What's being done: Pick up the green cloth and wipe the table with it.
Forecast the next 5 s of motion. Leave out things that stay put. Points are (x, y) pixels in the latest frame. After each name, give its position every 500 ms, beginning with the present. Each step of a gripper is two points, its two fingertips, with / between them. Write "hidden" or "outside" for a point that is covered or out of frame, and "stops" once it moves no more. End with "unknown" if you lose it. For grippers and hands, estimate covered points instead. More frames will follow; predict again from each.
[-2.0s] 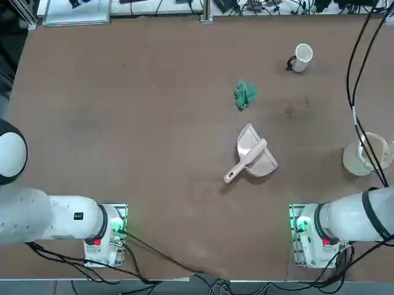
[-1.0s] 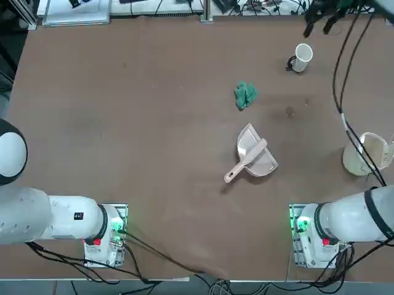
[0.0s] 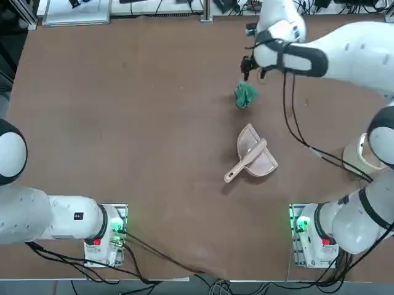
green cloth: (246, 95) (246, 95) (246, 95) (250, 96) (264, 96) (280, 101) (297, 104) (316, 104) (323, 105) (315, 111) (295, 114)
right gripper: (245, 81)/(262, 79) (236, 93)/(252, 91) (238, 99)/(251, 98) (246, 99)/(251, 98) (260, 97)/(266, 97) (279, 101)/(283, 101) (297, 104)/(301, 105) (316, 105)/(320, 106) (322, 106)/(326, 107) (313, 111)/(318, 112) (293, 113)/(297, 114)

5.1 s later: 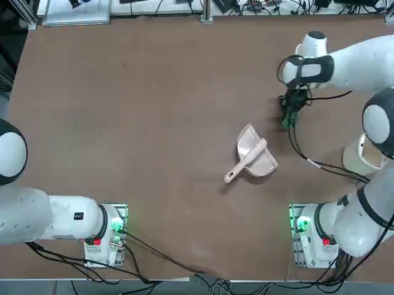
green cloth: (289, 115) (292, 113) (304, 111) (319, 109) (324, 108) (298, 110) (269, 107) (252, 84) (237, 92) (233, 101) (234, 101)
right gripper: (287, 113)/(292, 114) (294, 110)/(298, 111) (305, 107)/(310, 109) (318, 105)/(323, 107) (322, 103)/(326, 105) (295, 103)/(300, 104) (267, 97)/(271, 98) (249, 77)/(254, 77) (234, 85)/(239, 85) (232, 96)/(237, 96) (236, 82)/(245, 82)

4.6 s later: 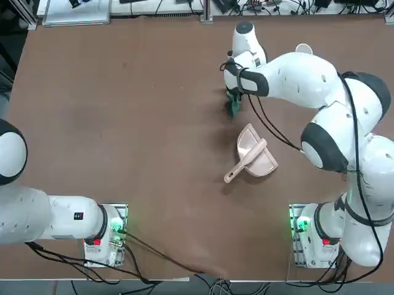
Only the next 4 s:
right gripper: (232, 98)/(238, 98) (238, 76)/(248, 77) (243, 55)/(258, 55) (247, 38)/(265, 39) outside outside outside outside outside

